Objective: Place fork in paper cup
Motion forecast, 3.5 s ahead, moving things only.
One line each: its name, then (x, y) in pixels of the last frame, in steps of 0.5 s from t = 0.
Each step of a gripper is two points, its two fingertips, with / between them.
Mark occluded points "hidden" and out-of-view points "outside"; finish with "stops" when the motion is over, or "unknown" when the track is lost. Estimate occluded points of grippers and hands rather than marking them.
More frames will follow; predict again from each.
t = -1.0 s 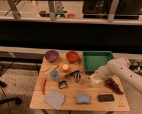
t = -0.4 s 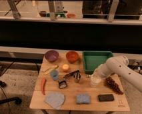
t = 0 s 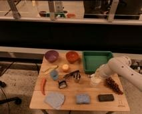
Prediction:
white paper cup: (95, 81) (95, 81) (95, 81) (95, 81) (95, 81) (95, 80) (94, 81) (90, 79)
metal fork: (93, 76) (94, 76) (94, 77) (94, 77) (94, 77) (96, 77) (103, 87) (98, 95)
black rectangular eraser: (106, 98) (106, 98) (106, 98) (106, 98) (106, 98) (106, 98) (106, 99) (106, 101)
robot's right gripper: (96, 75)/(96, 75) (96, 76)/(96, 75) (96, 76)/(96, 75) (96, 76)/(96, 75) (97, 81)/(95, 71) (98, 83)/(95, 69) stops

